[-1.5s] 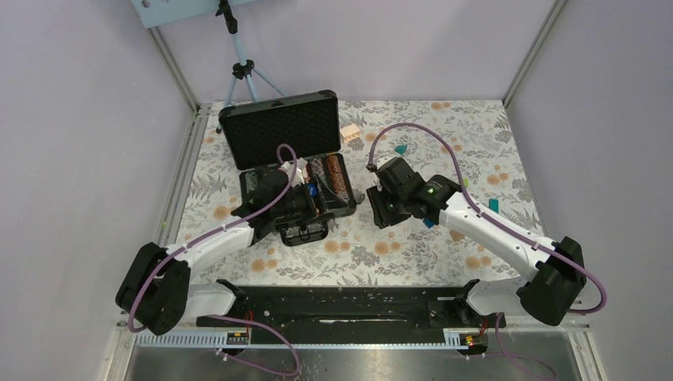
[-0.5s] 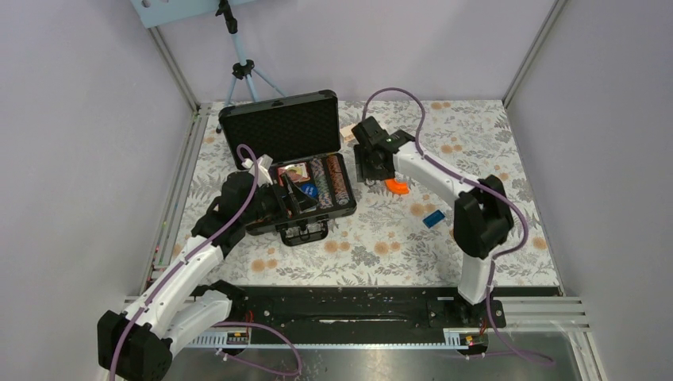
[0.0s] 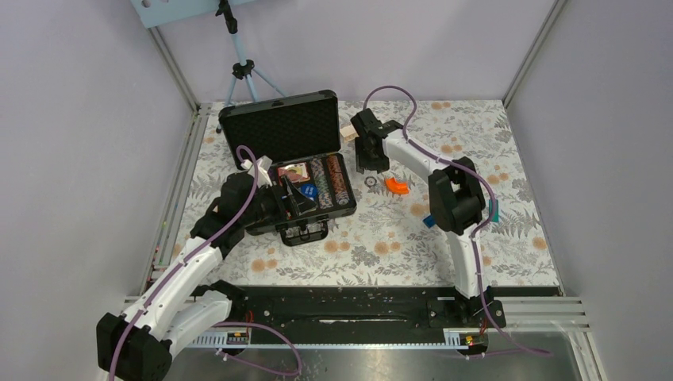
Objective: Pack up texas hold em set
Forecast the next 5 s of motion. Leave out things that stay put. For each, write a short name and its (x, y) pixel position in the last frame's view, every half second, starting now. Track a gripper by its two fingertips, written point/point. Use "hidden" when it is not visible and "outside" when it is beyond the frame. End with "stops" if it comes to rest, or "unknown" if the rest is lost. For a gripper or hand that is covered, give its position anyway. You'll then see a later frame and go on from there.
black and white poker chip: (370, 182) (373, 187) (376, 193) (381, 206) (383, 235) (382, 244) stops
robot's right gripper: (363, 172)/(377, 171) (365, 178)/(378, 177) (368, 180)/(378, 179) (377, 201)/(387, 200) (380, 230)/(390, 229) (370, 240)/(387, 237) (375, 245)/(389, 243) stops

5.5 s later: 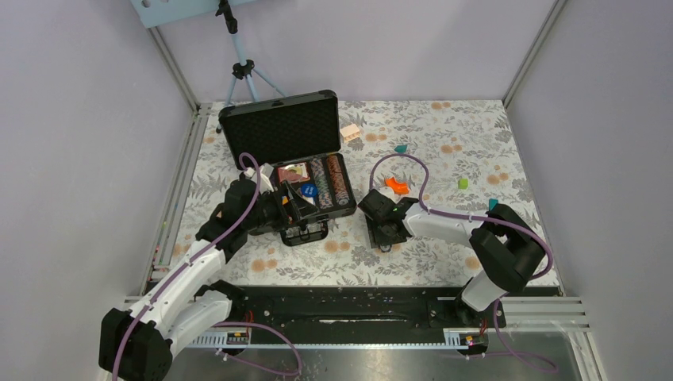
robot's right gripper: (377, 244)/(392, 241) (377, 245)/(391, 242) (377, 247)/(392, 244) (378, 248)/(391, 245) (380, 249)/(392, 246) (379, 246)/(393, 242) (378, 249)/(391, 245) (379, 248)/(390, 245) (378, 248)/(388, 245) (374, 241)/(384, 238) (398, 222)/(417, 221)

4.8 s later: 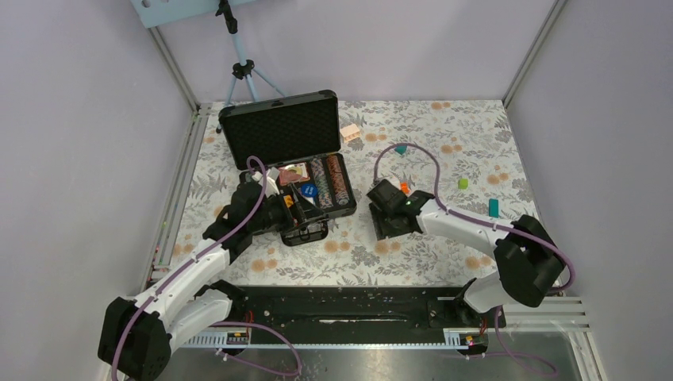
black and white poker chip: hidden (422, 226) (422, 226) (420, 226) hidden hidden hidden hidden (413, 234) (406, 237) (398, 250)
robot's right gripper: (381, 234)/(397, 230) (409, 220)/(430, 222) (412, 220)/(431, 224) (408, 216)/(426, 220) (407, 218)/(421, 221) (398, 234)/(411, 235) (399, 221)/(415, 223) (413, 227)/(426, 230) (408, 225)/(420, 229) (402, 226)/(413, 229) (391, 244)/(402, 246)

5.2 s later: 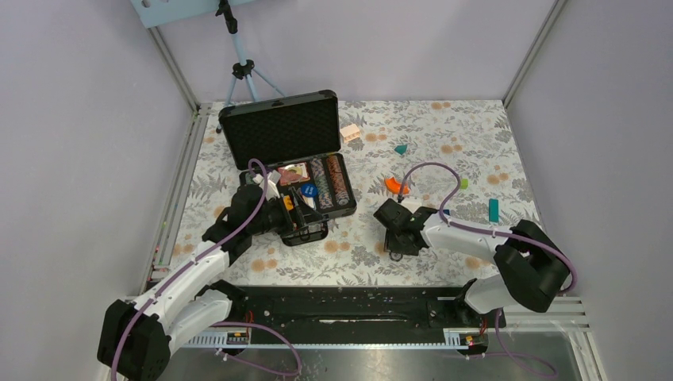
black and white poker chip: (395, 255) hidden hidden (392, 257) hidden hidden hidden (445, 236) stops
robot's left gripper: (308, 225)/(323, 217) (308, 224)/(323, 217) (308, 224)/(323, 216) (308, 224)/(323, 216) (308, 224)/(323, 216) (313, 226)/(328, 218) (334, 240)/(349, 234) (336, 240)/(351, 234) (333, 240)/(349, 235) (381, 225)/(401, 230) (430, 220)/(441, 230)
robot's right gripper: (391, 250)/(404, 251) (386, 259)/(402, 259) (381, 256)/(399, 257) (386, 255)/(400, 256) (387, 255)/(399, 255) (383, 253)/(394, 252) (380, 249)/(390, 247) (409, 227)/(425, 231) (421, 217)/(438, 222) (451, 189)/(467, 201) (467, 183)/(484, 195)

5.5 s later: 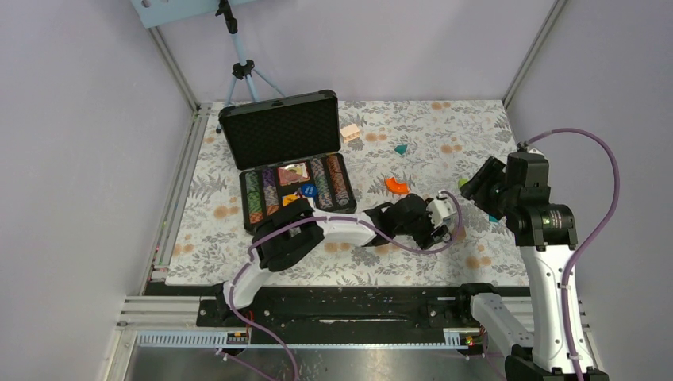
black and white poker chip: (445, 236) hidden hidden hidden hidden hidden hidden (406, 246) (406, 246) hidden (406, 246)
robot's left gripper: (435, 223)/(443, 238) (443, 223)/(449, 242) (455, 221)/(460, 238) (450, 226)/(454, 242) (451, 226)/(454, 238) (428, 229)/(431, 237) (409, 236)/(413, 245) (389, 243)/(394, 251) (390, 227)/(400, 239) (413, 230)/(421, 243) (400, 240)/(406, 251)
robot's right gripper: (462, 187)/(478, 198) (458, 192)/(474, 202) (462, 189)/(478, 199) (457, 191)/(473, 201) (456, 192)/(472, 201) (452, 194)/(467, 204) stops

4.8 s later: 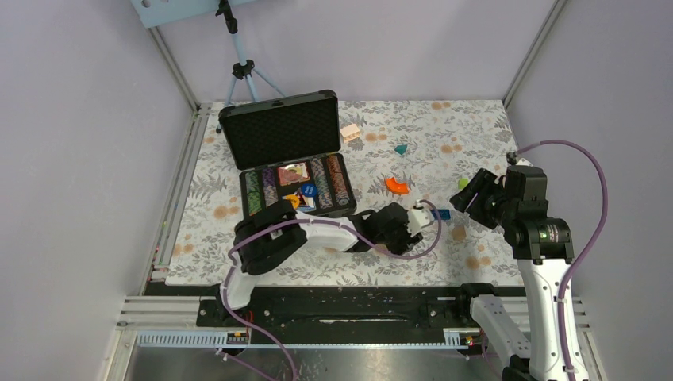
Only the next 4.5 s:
black and white poker chip: hidden (405, 246) (404, 245) (404, 245) hidden hidden hidden hidden (365, 256) (365, 256)
robot's left gripper: (405, 237)/(411, 248) (382, 245)/(389, 257) (417, 221)/(423, 231) (417, 234)/(422, 243) (416, 236)/(420, 245) (404, 242)/(408, 250) (387, 247)/(391, 255) (371, 248)/(376, 257) (370, 187)/(383, 202) (283, 189)/(314, 193)
robot's right gripper: (451, 199)/(467, 208) (451, 201)/(467, 209) (451, 202)/(467, 211) (452, 204)/(468, 213) (451, 205)/(468, 214) (451, 205)/(468, 214) (451, 205)/(468, 214) (451, 204)/(468, 214) (452, 204)/(470, 215) (403, 223)/(427, 228)

